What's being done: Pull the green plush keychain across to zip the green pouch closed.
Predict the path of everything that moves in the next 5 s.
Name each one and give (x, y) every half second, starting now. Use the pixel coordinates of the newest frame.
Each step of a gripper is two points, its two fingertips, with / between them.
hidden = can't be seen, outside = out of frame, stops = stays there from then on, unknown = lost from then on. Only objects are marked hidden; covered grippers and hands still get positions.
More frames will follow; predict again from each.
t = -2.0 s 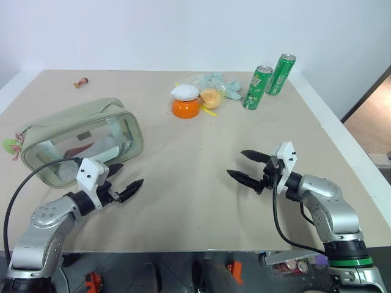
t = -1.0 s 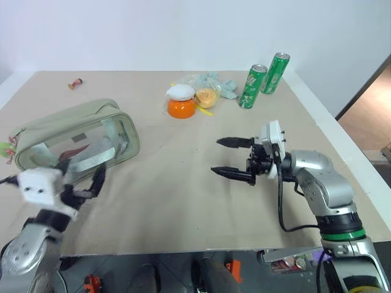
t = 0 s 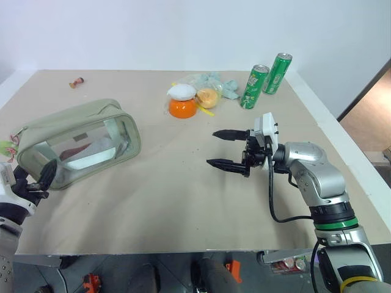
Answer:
green pouch with clear window: (81, 142) (96, 139) (152, 132) (204, 146) (198, 151) (199, 151) (198, 151) (203, 148) (211, 146) (208, 144) (208, 144)
green plush ring keychain: (8, 148) (29, 149) (103, 146) (152, 154) (136, 157) (138, 155) (137, 151) (141, 141) (155, 134) (155, 125) (155, 125)
left gripper: (21, 165)/(56, 159) (57, 158)/(65, 157) (129, 152)/(132, 153) (174, 165)/(177, 167) (159, 169)/(161, 171) (161, 166)/(163, 168) (158, 162)/(161, 163) (161, 153)/(163, 155) (169, 151)/(172, 153) (126, 134)/(144, 146) (123, 120)/(143, 134)
right gripper: (212, 134)/(206, 161) (213, 131)/(206, 158) (220, 127)/(211, 153) (245, 121)/(232, 146) (257, 128)/(244, 150) (237, 124)/(228, 145) (237, 132)/(232, 138) (242, 132)/(237, 139) (250, 132)/(246, 138) (247, 131)/(242, 136) (247, 130)/(241, 136)

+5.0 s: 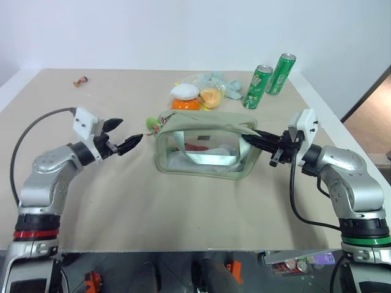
green plush ring keychain: (155, 125) (156, 124) (158, 119) (168, 103) (198, 109) (201, 117) (194, 120) (193, 120) (193, 120) (192, 124) (194, 136)
left gripper: (123, 120)/(143, 134) (147, 114)/(161, 130) (154, 117)/(156, 119) (161, 95)/(164, 97) (195, 97)/(198, 102) (201, 101)/(206, 113) (185, 99)/(196, 122) (156, 106)/(170, 129) (156, 125)/(166, 140) (166, 134)/(168, 137) (169, 136)/(171, 139)
right gripper: (247, 130)/(241, 136) (250, 132)/(244, 138) (250, 132)/(244, 138) (250, 132)/(244, 138) (250, 132)/(245, 137) (250, 132)/(245, 137) (250, 132)/(244, 137) (249, 132)/(244, 138) (249, 132)/(244, 137) (248, 127)/(241, 139) (247, 117)/(234, 146)

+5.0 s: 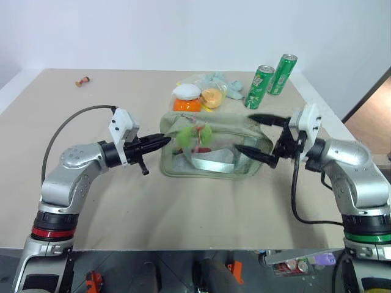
green pouch with clear window: (214, 145) (217, 146) (218, 147) (218, 147) (218, 147) (221, 147) (225, 146) stops
green plush ring keychain: (194, 136) (201, 140) (200, 140) (197, 139) (193, 134) (202, 117) (211, 113) (224, 115) (239, 112) (272, 104) (305, 133)
left gripper: (169, 136)/(171, 139) (175, 137)/(177, 140) (176, 139)/(179, 141) (176, 138)/(179, 141) (176, 138)/(178, 141) (178, 138)/(181, 141) stops
right gripper: (247, 117)/(234, 146) (212, 109)/(201, 145) (207, 125)/(197, 149) (209, 129)/(202, 142) (206, 129)/(203, 135) (217, 110)/(214, 115) (227, 104)/(224, 109) (237, 103)/(234, 109) (251, 98)/(248, 103) (285, 90)/(282, 95) (316, 123)/(313, 127)

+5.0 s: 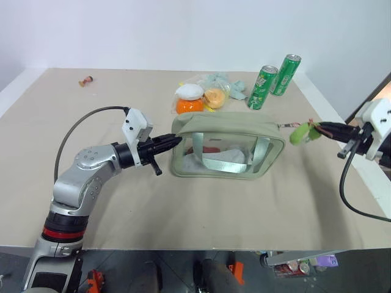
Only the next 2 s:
green plush ring keychain: (305, 133) (297, 146) (291, 152) (284, 158) (272, 167)
left gripper: (180, 136)/(182, 139) (181, 137)/(184, 140) (166, 134)/(175, 143) (150, 130)/(167, 146) (138, 139)/(158, 156)
right gripper: (316, 123)/(313, 127) (309, 140)/(306, 144) (303, 146)/(294, 155) (298, 151)/(282, 165) (293, 161)/(275, 177)

